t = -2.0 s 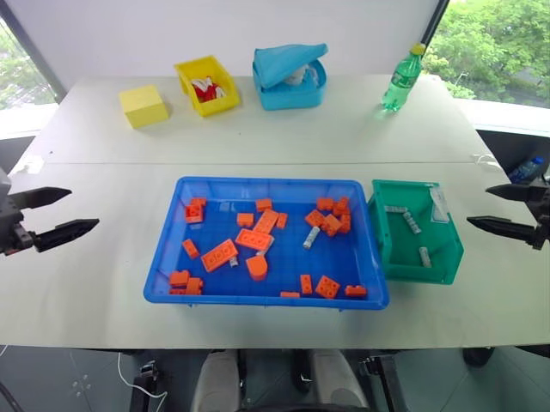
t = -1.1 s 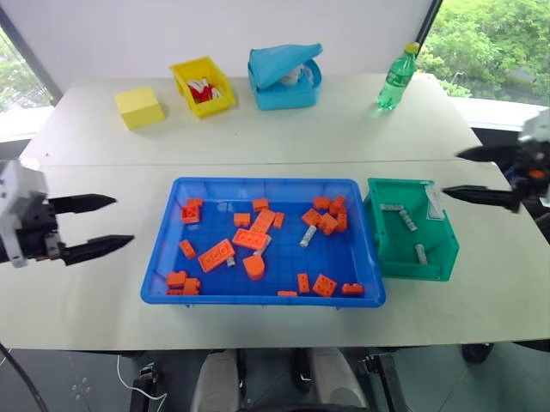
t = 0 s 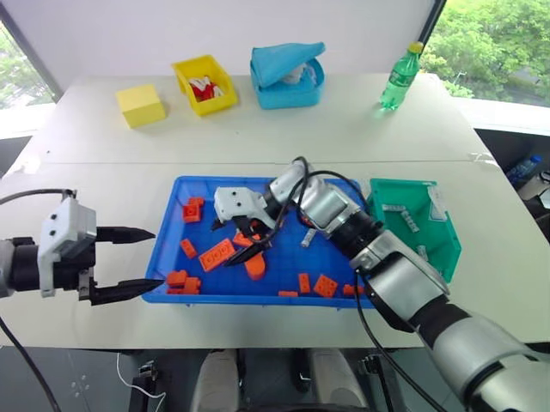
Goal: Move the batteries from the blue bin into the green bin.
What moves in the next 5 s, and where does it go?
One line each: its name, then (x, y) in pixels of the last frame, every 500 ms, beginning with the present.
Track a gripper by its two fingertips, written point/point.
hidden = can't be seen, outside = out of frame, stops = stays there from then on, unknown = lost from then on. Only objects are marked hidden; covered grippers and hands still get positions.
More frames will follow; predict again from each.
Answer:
grey battery: (229, 254) (229, 254) (227, 250) (224, 250) (223, 251) (223, 251) (235, 242) (352, 182) (399, 227) hidden hidden
long orange brick: (217, 255) (217, 254) (211, 249) (208, 236) (205, 226) (205, 226) (210, 224) (214, 223) stops
small orange brick: (188, 248) (187, 248) (187, 238) (184, 234) (181, 231) (181, 231) (186, 229) stops
rounded orange block: (254, 267) (258, 267) (258, 267) (255, 268) (253, 269) (260, 271) (264, 270) stops
left gripper: (156, 236)/(165, 281) (157, 230)/(167, 276) (157, 225)/(168, 270) (162, 222)/(172, 267) (165, 220)/(175, 264) (166, 221)/(175, 265) (184, 215)/(192, 261) (219, 216)/(223, 261) (222, 215)/(223, 259) (220, 221)/(222, 266) (216, 225)/(219, 271)
right gripper: (211, 228)/(223, 265) (213, 235)/(221, 265) (214, 234)/(220, 255) (219, 230)/(227, 257) (223, 226)/(232, 257) (220, 235)/(229, 266) (232, 227)/(236, 255) (356, 168)/(345, 195) (426, 189)/(401, 222) (339, 206)/(319, 237) (285, 222)/(268, 251)

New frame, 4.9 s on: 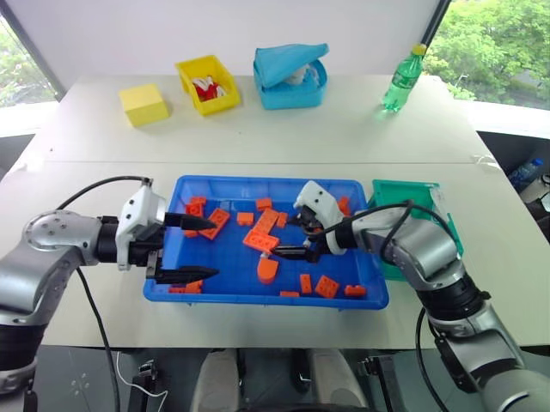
grey battery: (268, 249) (267, 249) (260, 249) (263, 250) (261, 250) (261, 250) (267, 250) (394, 197) (405, 235) hidden hidden
long orange brick: (260, 241) (260, 241) (254, 238) (249, 233) (247, 233) stops
left gripper: (217, 226)/(219, 271) (216, 222)/(218, 269) (215, 219)/(217, 264) (214, 218)/(217, 264) (213, 217)/(217, 263) (213, 217)/(216, 263) (215, 217)/(218, 263) (229, 215)/(232, 260) (231, 211)/(234, 255) (227, 214)/(230, 258) (223, 212)/(227, 257)
right gripper: (286, 221)/(269, 250) (283, 229)/(266, 257) (279, 236)/(271, 243) (264, 221)/(259, 227) (267, 226)/(262, 255) (265, 232)/(257, 262) (271, 245)/(268, 254) (405, 197)/(394, 204) (400, 179)/(382, 201) (304, 217)/(292, 239) (319, 225)/(305, 246)

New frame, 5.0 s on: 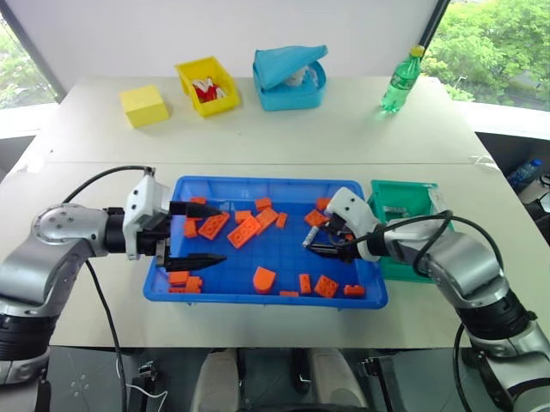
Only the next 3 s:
grey battery: (310, 236) (308, 235) (306, 234) (303, 233) (310, 232) (353, 231) (395, 230)
left gripper: (223, 212)/(227, 257) (225, 209)/(229, 255) (224, 209)/(229, 254) (224, 209)/(228, 254) (223, 207)/(228, 252) (223, 200)/(226, 243) (223, 192)/(225, 235)
right gripper: (319, 225)/(305, 246) (316, 227)/(302, 247) (312, 224)/(296, 247) (308, 222)/(290, 247) (318, 219)/(298, 247) (370, 209)/(349, 237) (423, 198)/(401, 227)

